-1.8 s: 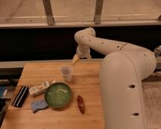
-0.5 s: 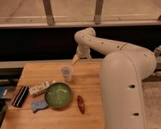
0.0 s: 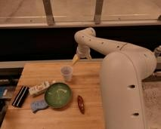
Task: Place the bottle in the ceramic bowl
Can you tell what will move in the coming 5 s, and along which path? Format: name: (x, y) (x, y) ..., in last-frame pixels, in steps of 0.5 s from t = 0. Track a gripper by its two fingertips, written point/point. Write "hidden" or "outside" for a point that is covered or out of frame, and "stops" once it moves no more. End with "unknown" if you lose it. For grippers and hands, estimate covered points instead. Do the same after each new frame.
robot's right gripper: (74, 65)/(88, 60) (73, 64)/(87, 60) (63, 63)/(75, 56) (47, 68)/(58, 58) (46, 68)/(57, 58) (46, 73)/(57, 63) (39, 78)/(49, 67) (33, 83)/(42, 71) (34, 83)/(44, 72) (35, 88)/(45, 76) (34, 92)/(44, 79)

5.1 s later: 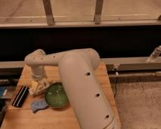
small bottle with white cap: (41, 88) (41, 88) (41, 88) (41, 87) (42, 85) (43, 78) (50, 75) (57, 78) (58, 83) (57, 88) (53, 91)
green ceramic bowl: (58, 95) (58, 96) (58, 96) (59, 98) (60, 101) stops
robot's right gripper: (34, 92)/(44, 80) (34, 93)/(43, 81) (36, 95)/(43, 84) (38, 91)/(40, 87) (38, 87)/(39, 87) (39, 78)/(40, 77) (45, 75)/(46, 74) (53, 76)/(54, 75) (55, 81)/(55, 80) (54, 87)/(55, 86) (51, 92)/(52, 91)

